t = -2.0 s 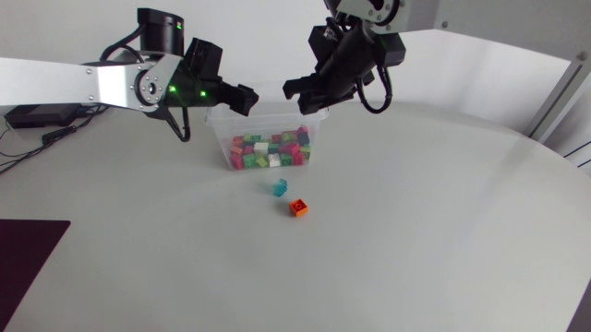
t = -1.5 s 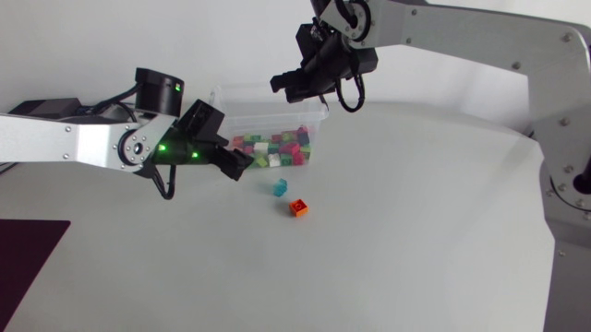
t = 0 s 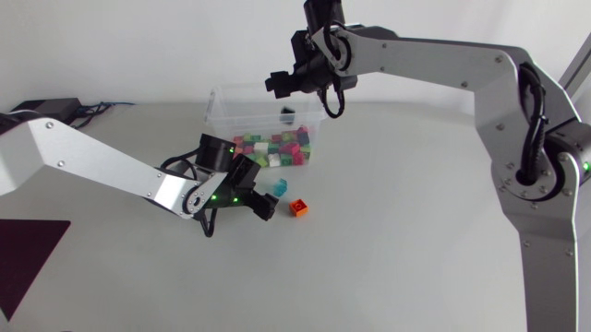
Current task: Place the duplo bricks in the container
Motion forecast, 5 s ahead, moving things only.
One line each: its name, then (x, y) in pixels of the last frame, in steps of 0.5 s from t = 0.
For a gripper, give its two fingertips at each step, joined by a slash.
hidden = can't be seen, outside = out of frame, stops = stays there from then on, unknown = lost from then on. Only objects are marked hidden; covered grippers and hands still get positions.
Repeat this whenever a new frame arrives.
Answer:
dark blue duplo brick: (287, 115) (257, 136) stops
translucent cyan duplo brick: (280, 187) (280, 187) (280, 187) (280, 187) (280, 187) (260, 158) (249, 123) (239, 95) (239, 91) (240, 95) (239, 152)
orange duplo brick: (298, 207) (298, 207) (298, 207) (298, 207) (298, 207) (298, 207) (298, 207) (298, 207) (300, 205) (303, 188) (299, 142)
robot's left gripper: (255, 188)/(279, 206) (267, 181)/(291, 197) (271, 184)/(288, 195) (275, 186)/(286, 193) (278, 190)/(285, 194) (258, 161)/(264, 166) (240, 125)/(248, 128) (236, 103)/(244, 106) (236, 97)/(244, 100) (233, 83)/(250, 88) (221, 88)/(253, 97)
robot's right gripper: (275, 94)/(298, 91) (284, 105)/(316, 100) (300, 121)/(335, 115) (313, 160)/(347, 150) (316, 174)/(348, 163) (300, 200)/(327, 186) (292, 210)/(316, 195) (289, 218)/(311, 203) (294, 216)/(304, 208) (298, 197)/(307, 190) (293, 146)/(304, 141)

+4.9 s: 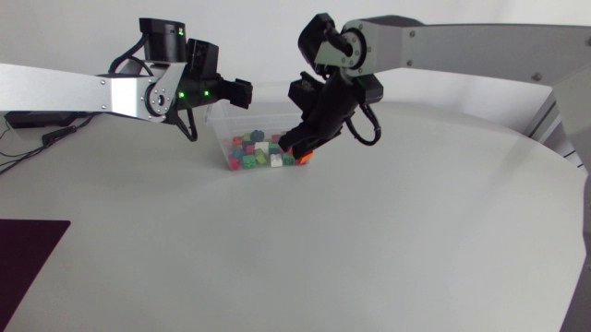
orange duplo brick: (302, 155) (289, 92) (280, 90) (272, 85) (272, 98) (266, 153) stops
robot's left gripper: (224, 83)/(255, 92) (208, 104)/(242, 116) (203, 123)/(236, 137) (199, 138)/(232, 154) (191, 141)/(225, 157) (169, 138)/(206, 154) (143, 136)/(183, 153) (111, 147)/(156, 162) (91, 153)/(141, 168) (83, 168)/(135, 184) (74, 179)/(127, 191)
robot's right gripper: (296, 161)/(306, 155) (280, 98)/(292, 94) (272, 96)/(283, 92) (264, 89)/(275, 85) (263, 98)/(280, 92) (283, 90)/(315, 80) (352, 74)/(392, 63) (401, 98)/(450, 86) (446, 110)/(505, 97) (469, 138)/(533, 125) (478, 163)/(543, 154)

